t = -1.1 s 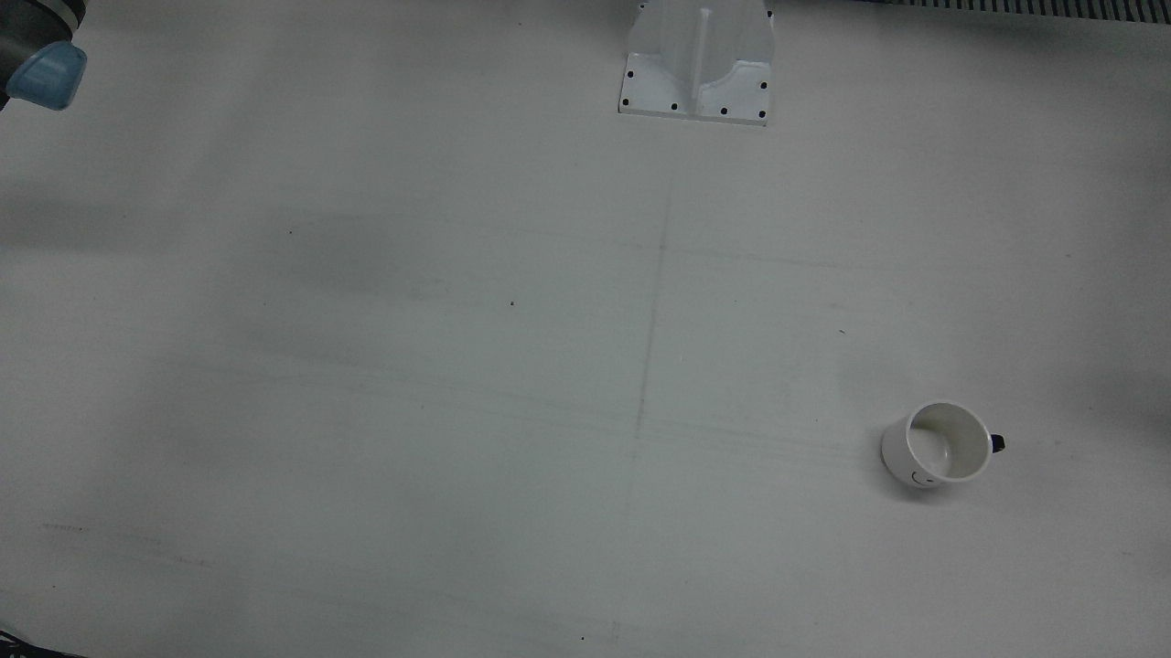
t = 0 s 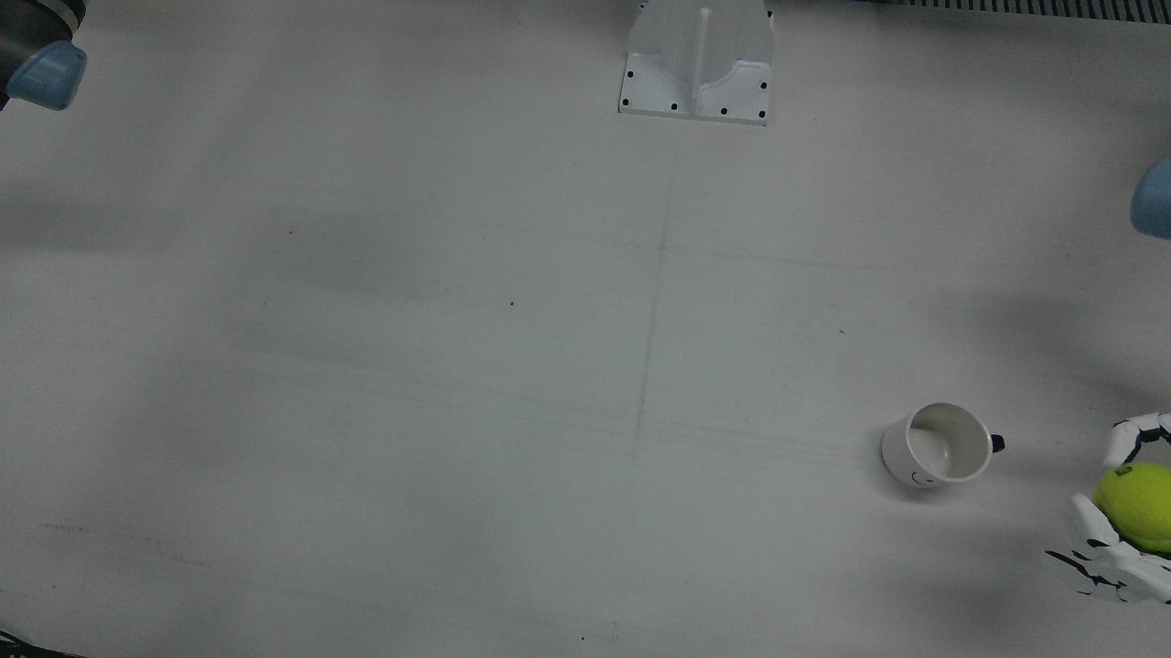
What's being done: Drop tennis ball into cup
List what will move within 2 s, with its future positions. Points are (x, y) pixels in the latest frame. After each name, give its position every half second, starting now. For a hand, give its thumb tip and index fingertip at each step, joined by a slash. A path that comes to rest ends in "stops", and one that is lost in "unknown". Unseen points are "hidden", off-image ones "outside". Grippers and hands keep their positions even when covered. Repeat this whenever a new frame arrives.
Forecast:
yellow tennis ball: (1140, 506) (1079, 478) (1018, 450) (972, 437) (947, 447)
five-fingered robot hand: (1111, 464)/(1078, 499) (1057, 437)/(1019, 470) (1003, 409)/(960, 441) (972, 393)/(926, 424) outside

